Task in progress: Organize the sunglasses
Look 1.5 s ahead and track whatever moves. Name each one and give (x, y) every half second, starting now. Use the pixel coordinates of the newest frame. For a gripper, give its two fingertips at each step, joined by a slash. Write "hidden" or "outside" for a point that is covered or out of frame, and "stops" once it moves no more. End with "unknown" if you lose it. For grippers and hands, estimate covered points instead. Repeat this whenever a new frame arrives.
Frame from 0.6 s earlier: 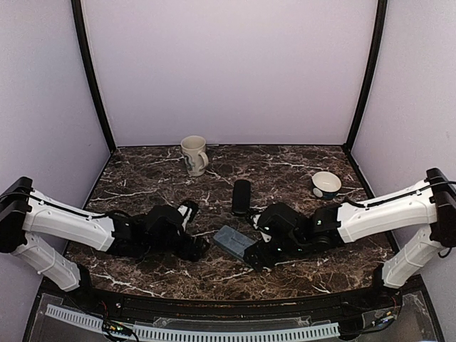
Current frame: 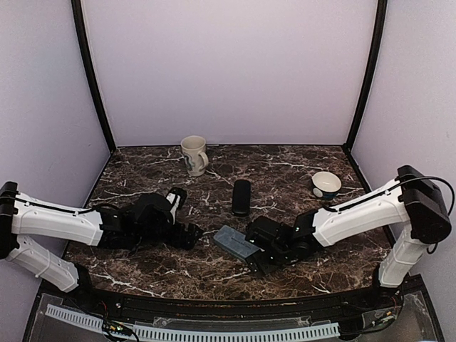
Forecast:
blue-gray glasses case: (238, 245) (241, 238) stops
robot's left gripper: (177, 224)/(202, 232) (171, 218)/(197, 226) (155, 209)/(182, 214) (135, 189)/(163, 191)
robot's right gripper: (251, 267)/(274, 253) (260, 255)/(284, 242) (272, 234)/(299, 224) (299, 185)/(328, 185)

